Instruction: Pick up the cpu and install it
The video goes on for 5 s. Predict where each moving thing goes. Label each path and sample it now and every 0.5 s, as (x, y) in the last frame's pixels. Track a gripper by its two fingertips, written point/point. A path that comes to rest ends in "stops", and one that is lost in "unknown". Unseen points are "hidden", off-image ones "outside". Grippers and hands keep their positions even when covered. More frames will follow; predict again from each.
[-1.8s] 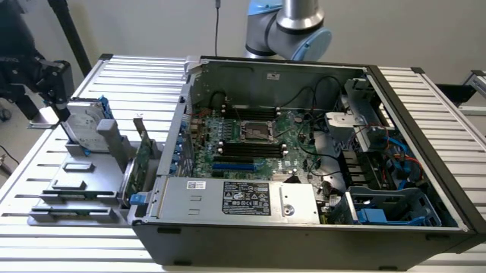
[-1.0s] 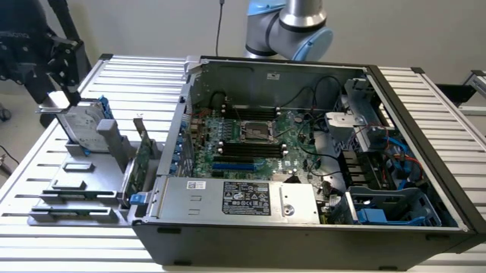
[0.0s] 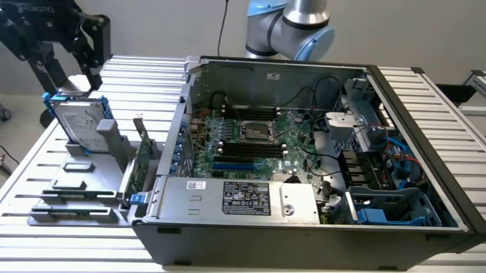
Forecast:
silver square CPU: (75, 86) (91, 87) (107, 87) (123, 86) (140, 86) (156, 85) (172, 83) (187, 82) (203, 82) (218, 81) (232, 83)
gripper: (97, 86)/(66, 84) (112, 86)/(81, 84) (127, 86)/(97, 85) (142, 87)/(112, 85) (158, 86)/(128, 84) (174, 85)/(144, 83) (189, 84)/(160, 82) (204, 83)/(175, 81) (218, 82)/(190, 81) (233, 82)/(204, 81) (247, 84)/(219, 82)

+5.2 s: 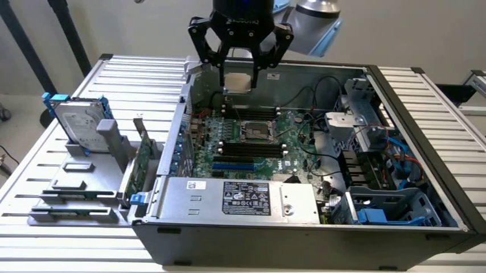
silver square CPU: (238, 83) (245, 83) (249, 81) (251, 80) (252, 79) (253, 78) (254, 77) (254, 77) (256, 78) (257, 80) (257, 84)
gripper: (251, 84)/(224, 83) (258, 84)/(232, 83) (261, 83)/(236, 82) (263, 82)/(239, 80) (264, 81)/(241, 80) (264, 80)/(242, 79) (264, 80)/(243, 79) (265, 80)/(244, 78) (266, 80)/(246, 79) (267, 83)/(247, 82) (267, 87)/(247, 86)

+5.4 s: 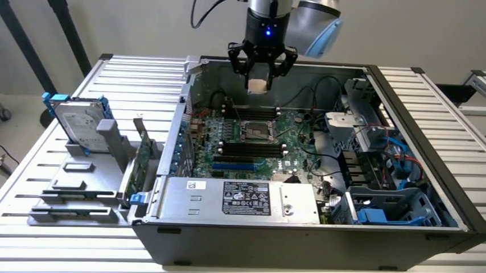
silver square CPU: (257, 86) (257, 87) (257, 88) (257, 88) (257, 89) (257, 93) (258, 97) (258, 99) (258, 101) stops
gripper: (267, 89)/(247, 88) (267, 90)/(248, 89) (267, 90)/(248, 89) (267, 90)/(248, 89) (267, 91)/(248, 90) (267, 96)/(248, 95) (267, 100)/(248, 99) (268, 103)/(248, 101) (268, 105)/(249, 102) stops

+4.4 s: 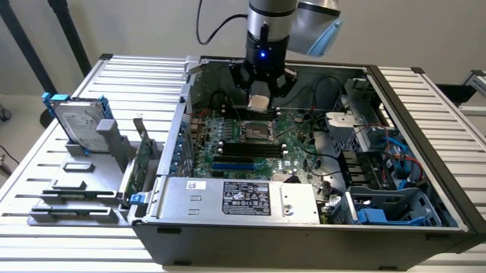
gripper: (268, 107)/(250, 103) (269, 108)/(250, 103) (268, 109)/(251, 103) (267, 110)/(250, 103) (266, 111)/(250, 103) (265, 112)/(250, 103) (264, 113)/(250, 103) (263, 113)/(250, 103) stops

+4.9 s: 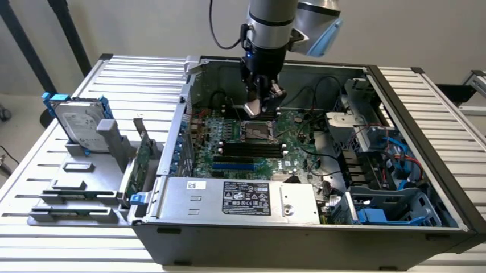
silver square CPU: (255, 108) (256, 109) (256, 110) (257, 111) (257, 112) (257, 113) (257, 114) (257, 117) (257, 119) stops
gripper: (262, 116)/(252, 104) (261, 117)/(253, 105) (261, 118)/(254, 105) (261, 119)/(256, 106) (260, 120)/(257, 107) (260, 122)/(258, 109) (260, 124)/(259, 111) (259, 127)/(259, 113) stops

